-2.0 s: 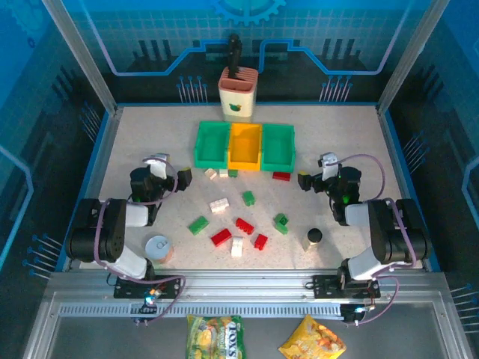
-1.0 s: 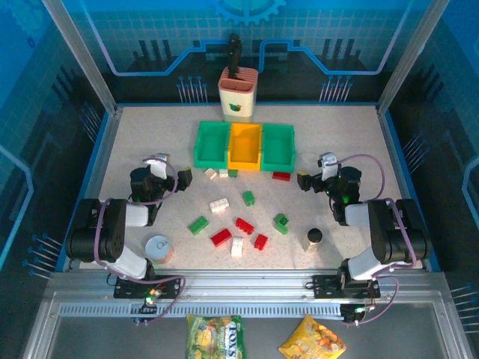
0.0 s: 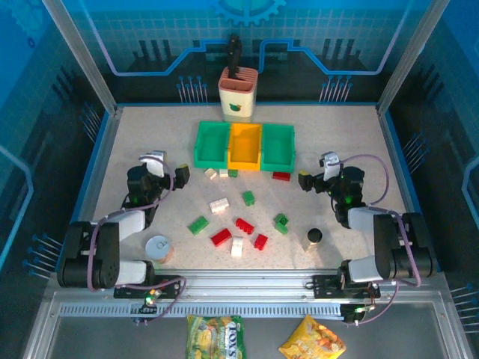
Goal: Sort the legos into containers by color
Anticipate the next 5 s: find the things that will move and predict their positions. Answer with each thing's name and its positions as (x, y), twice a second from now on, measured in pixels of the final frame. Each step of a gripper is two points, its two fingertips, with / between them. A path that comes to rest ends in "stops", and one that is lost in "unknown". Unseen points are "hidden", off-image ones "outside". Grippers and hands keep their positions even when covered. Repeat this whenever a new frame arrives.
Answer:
robot's left gripper: (162, 162)/(185, 165) (158, 161)/(181, 158) (159, 157)/(183, 154) (163, 163)/(187, 165) (164, 167)/(188, 170) stops
robot's right gripper: (302, 171)/(324, 162) (297, 166)/(319, 159) (287, 170)/(307, 168) (274, 180)/(295, 181) (271, 182)/(294, 185) (268, 179)/(290, 182) (271, 176)/(290, 179) (273, 176)/(288, 178) (273, 180)/(289, 182) (273, 175)/(288, 176) (271, 153)/(286, 155)

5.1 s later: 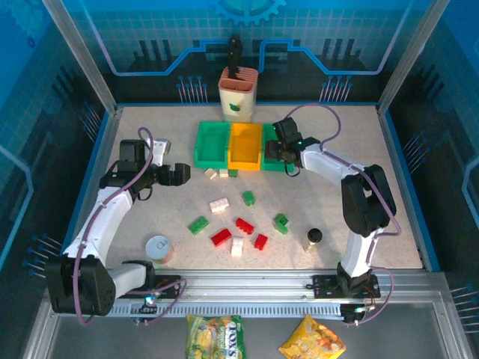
robot's left gripper: (164, 168)/(188, 171) (164, 168)/(188, 171) (164, 168)/(188, 171) (166, 170)/(189, 172) (172, 173)/(194, 172) (182, 178)/(201, 173) (195, 182)/(212, 182) (200, 171)/(216, 173) (201, 167)/(218, 168) (204, 166)/(219, 167) (204, 176)/(218, 176)
robot's right gripper: (271, 151)/(286, 153) (268, 142)/(284, 144) (270, 139)/(288, 141) (274, 138)/(291, 140) (278, 152)/(296, 153) (280, 158)/(297, 159) (281, 158)/(299, 159) (282, 160)/(300, 161) stops

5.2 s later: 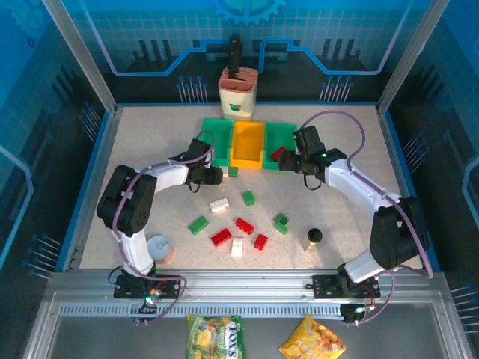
robot's left gripper: (207, 177)/(219, 178) (204, 175)/(217, 176) (205, 173)/(218, 174) (202, 177)/(212, 177) (202, 175)/(210, 175) (201, 168)/(209, 168) (211, 152)/(218, 153) (210, 157)/(217, 158) (206, 163)/(216, 163) (205, 159)/(217, 160) (206, 171)/(216, 171)
robot's right gripper: (284, 161)/(302, 162) (284, 162)/(302, 163) (284, 162)/(302, 163) (284, 162)/(302, 163) (284, 162)/(302, 163) (285, 161)/(303, 161) (288, 160)/(306, 161) (289, 164)/(307, 165) (289, 164)/(307, 165) (286, 166)/(303, 167) (268, 176)/(282, 175)

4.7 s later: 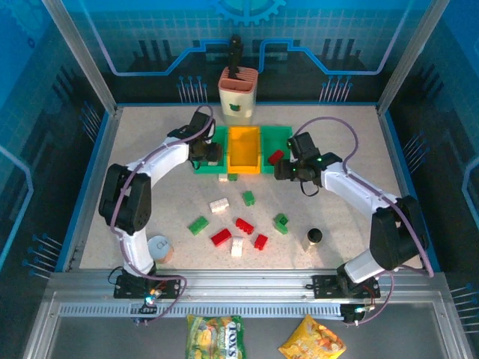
robot's left gripper: (205, 155)/(217, 155) (208, 179)/(216, 179) (211, 175)/(218, 175) (211, 171)/(218, 170) (210, 169)/(220, 168) (216, 173)/(227, 173) (215, 177)/(226, 177) (217, 176)/(228, 177) (217, 177)/(227, 177) (217, 178)/(225, 178) (210, 185)/(218, 185)
robot's right gripper: (279, 172)/(295, 171) (265, 178)/(276, 177) (265, 174)/(274, 174) (265, 168)/(274, 169) (265, 166)/(273, 167) (270, 160)/(278, 160) (273, 160)/(282, 161) (275, 161)/(284, 161) stops

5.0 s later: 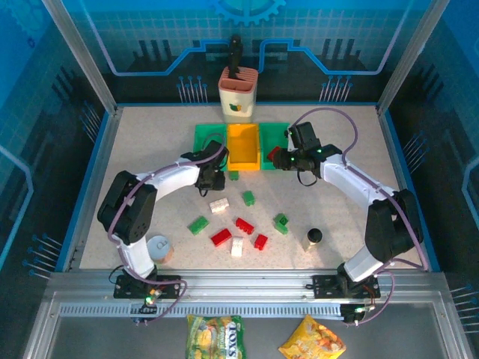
robot's left gripper: (210, 185)/(218, 185) (201, 160)/(210, 160) (205, 152)/(213, 152) (204, 152)/(214, 152) (203, 157)/(213, 156) (221, 169)/(232, 168) (226, 175)/(238, 174) (227, 179)/(239, 179) (229, 178)/(239, 177) (230, 177)/(238, 176) (227, 184)/(235, 184)

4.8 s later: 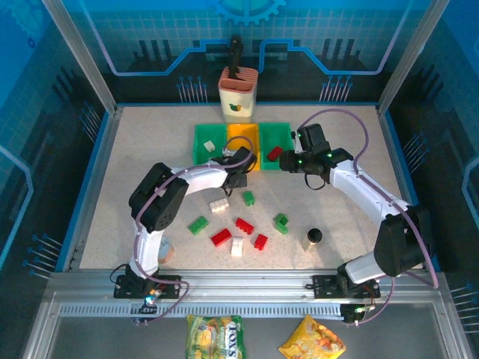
robot's left gripper: (229, 179)/(236, 179) (228, 182)/(236, 182) (237, 164)/(245, 164) (239, 153)/(247, 153) (237, 149)/(247, 149) (233, 146)/(243, 146) (196, 158)/(207, 158) (179, 166)/(192, 167) (176, 173)/(189, 175) stops
robot's right gripper: (283, 162)/(293, 162) (285, 163)/(294, 163) (286, 163)/(296, 164) (293, 162)/(303, 162) (296, 162)/(306, 163) (293, 164)/(303, 164) (275, 182)/(285, 180) (258, 194)/(270, 190) (246, 198)/(261, 194) (244, 200)/(256, 197) (243, 198)/(253, 195)

